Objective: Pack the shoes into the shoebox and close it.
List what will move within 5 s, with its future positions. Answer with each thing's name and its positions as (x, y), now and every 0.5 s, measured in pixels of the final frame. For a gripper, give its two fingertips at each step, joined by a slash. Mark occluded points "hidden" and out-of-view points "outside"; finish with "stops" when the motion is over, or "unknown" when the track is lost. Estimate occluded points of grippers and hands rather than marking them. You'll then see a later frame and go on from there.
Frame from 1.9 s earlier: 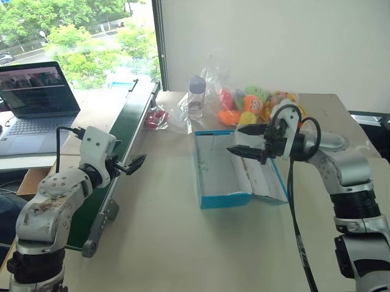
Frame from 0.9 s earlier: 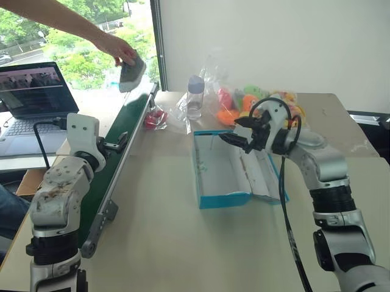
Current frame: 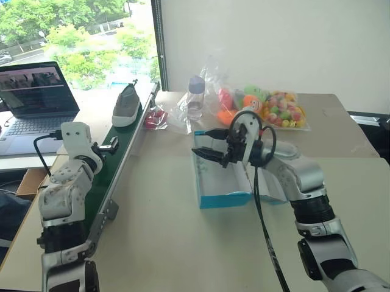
gray shoe with white sole: (126, 107) (117, 120) (117, 132) (124, 135) (125, 126) (149, 112) (182, 105) (199, 96) (207, 93) (217, 95) (227, 96)
left gripper: (117, 137)/(88, 135) (119, 133)/(94, 130) (121, 137)/(103, 130) (123, 143)/(111, 132) (123, 138)/(110, 125) (145, 126)/(133, 111) (175, 119)/(166, 104) (190, 111)/(181, 95) (193, 109)/(184, 94) (192, 112)/(181, 101) (191, 115)/(179, 108)
right gripper: (191, 150)/(204, 133) (190, 153)/(203, 136) (192, 155)/(204, 137) (193, 155)/(206, 137) (192, 154)/(206, 137) (190, 128)/(201, 121) (194, 104)/(203, 105) (204, 100)/(211, 101) (211, 101)/(218, 101) (219, 102)/(226, 101) (228, 103)/(235, 101)

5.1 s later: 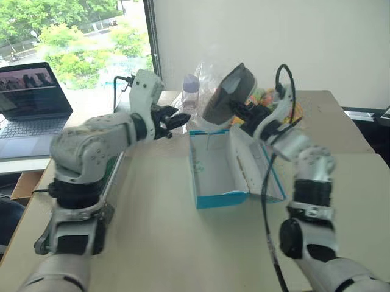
gray shoe with white sole: (229, 97) (230, 160) (232, 166) (234, 165) (234, 167) (226, 170) stops
gray shoe with white sole: hidden hidden hidden (2, 101) (78, 82) (123, 98) (129, 114) (118, 135) (123, 137) (166, 102) (203, 96)
blue shoebox with hinged lid: (232, 169) (235, 169) (239, 167) (240, 165) (240, 166) (233, 168) stops
left gripper: (191, 116)/(179, 109) (196, 131)/(185, 122) (197, 139)/(186, 130) (196, 139)/(185, 130) (177, 135)/(160, 128) (152, 130)/(128, 126) (124, 133)/(95, 131) (134, 152)/(107, 148) (135, 146)/(112, 140) (177, 115)/(154, 113) (213, 111)/(187, 111)
right gripper: (230, 103)/(236, 101) (224, 159)/(229, 155) (230, 164)/(232, 159) (230, 164)/(232, 157) (220, 151)/(228, 140) (204, 130)/(220, 121) (186, 136)/(201, 123) (185, 145)/(199, 129) (186, 138)/(200, 125) (188, 104)/(199, 109) (206, 83)/(212, 102)

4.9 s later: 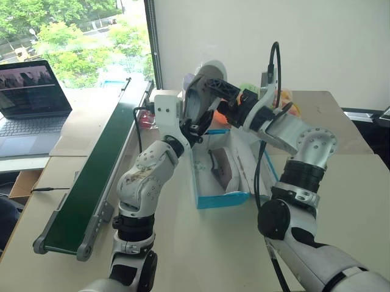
gray shoe with white sole: (203, 96) (204, 100) (209, 120) (214, 139) (217, 155) (215, 166) (211, 174) (213, 174) (215, 174) (214, 174) (210, 173)
left gripper: (213, 110)/(188, 110) (214, 115)/(185, 114) (210, 121)/(183, 117) (206, 128)/(181, 120) (202, 135)/(180, 125) (198, 138)/(176, 127) (196, 147)/(174, 133) (199, 164)/(183, 144) (200, 164)/(189, 141) (197, 163)/(188, 137) (195, 160)/(186, 134)
right gripper: (205, 82)/(211, 103) (211, 86)/(214, 98) (214, 105)/(217, 112) (216, 125)/(220, 126) (216, 141)/(221, 138) (214, 154)/(218, 151) (206, 161)/(213, 154) (225, 144)/(241, 132) (252, 196)/(264, 188) (256, 212)/(264, 211) (254, 191)/(260, 190)

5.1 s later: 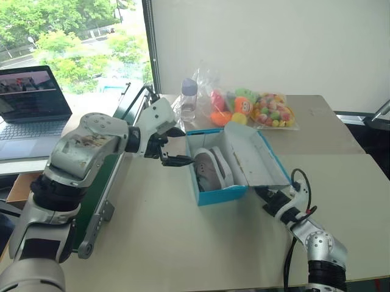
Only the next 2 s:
blue shoebox with hinged lid: (233, 164) (231, 150) (216, 165) (218, 167) (219, 167)
left gripper: (195, 160)/(186, 134) (196, 160)/(186, 134) (186, 158)/(174, 134) (184, 162)/(171, 138) (188, 162)/(175, 137)
right gripper: (253, 186)/(259, 185) (274, 151)/(282, 148) (213, 133)/(219, 131) (196, 162)/(201, 159) (221, 152)/(229, 147)

